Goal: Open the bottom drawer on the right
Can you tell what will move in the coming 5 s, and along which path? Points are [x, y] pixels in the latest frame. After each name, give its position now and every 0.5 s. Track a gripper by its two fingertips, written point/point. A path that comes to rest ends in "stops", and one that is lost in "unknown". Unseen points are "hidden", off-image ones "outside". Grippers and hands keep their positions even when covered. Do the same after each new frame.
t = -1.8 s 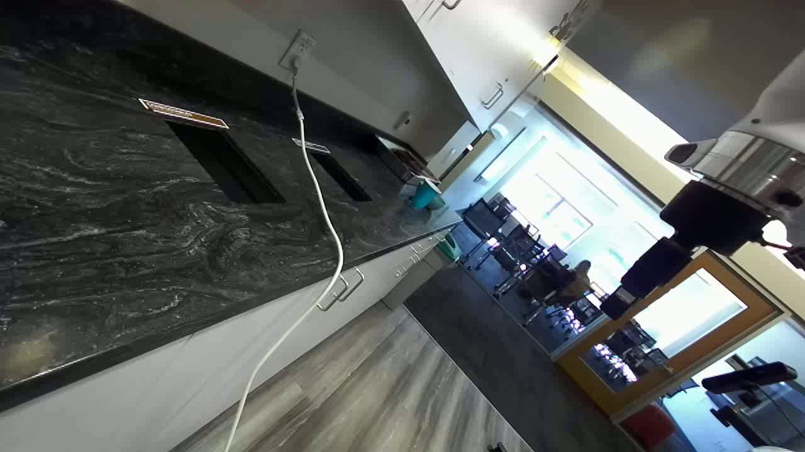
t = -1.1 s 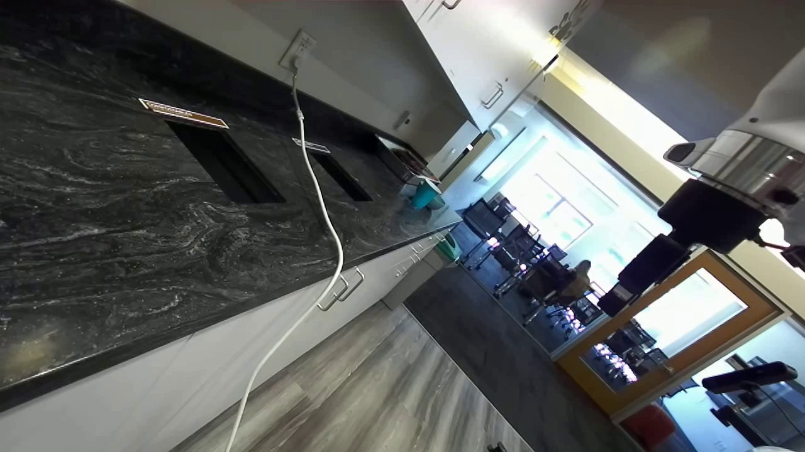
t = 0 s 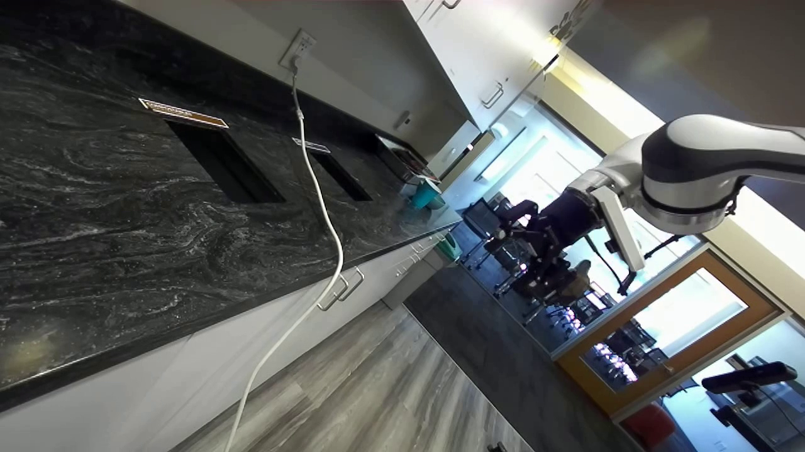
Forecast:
gripper: [511, 286]/[488, 250] [485, 303]/[460, 262] [483, 297]/[460, 253] [471, 288]/[459, 248] [432, 278]/[433, 248] [412, 283]/[419, 262] [412, 281]/[420, 260] [408, 279]/[420, 267] [386, 296]/[398, 284] [383, 300]/[395, 288] [374, 294]/[386, 282]

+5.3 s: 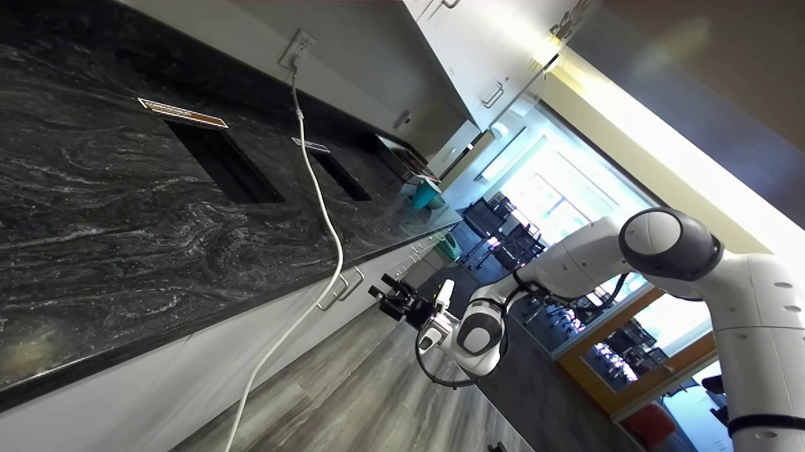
gray cabinet door with metal handle: [322, 318] [322, 318] [322, 318] [322, 318] [324, 318] [329, 321] [336, 327] [346, 338] [355, 344] [361, 347] [367, 350]
gripper: [371, 290]/[384, 278] [361, 293]/[374, 282] [353, 291]/[368, 281] [351, 284]/[358, 279] [353, 282]/[355, 281] [363, 292]/[364, 291] [374, 303]/[375, 301] [396, 321]/[396, 319] [415, 334]/[415, 332] [429, 340]/[428, 338] [437, 344]/[436, 340]

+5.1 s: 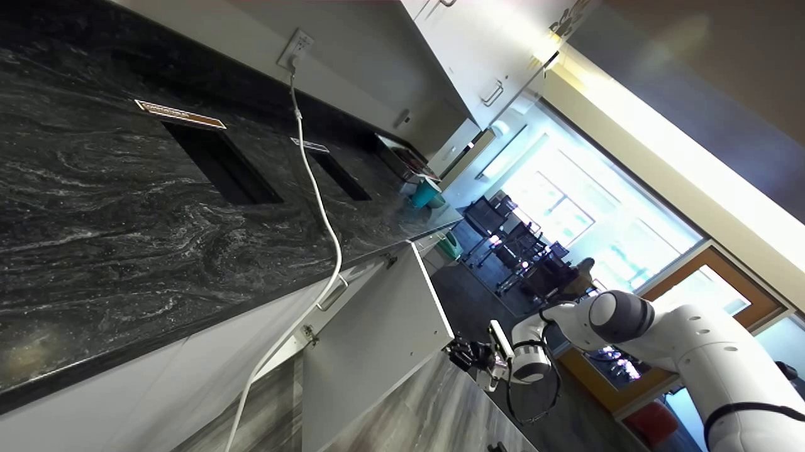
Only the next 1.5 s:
gripper: [437, 346]/[436, 340] [446, 361]/[439, 341] [455, 361]/[449, 337] [463, 356]/[462, 330]

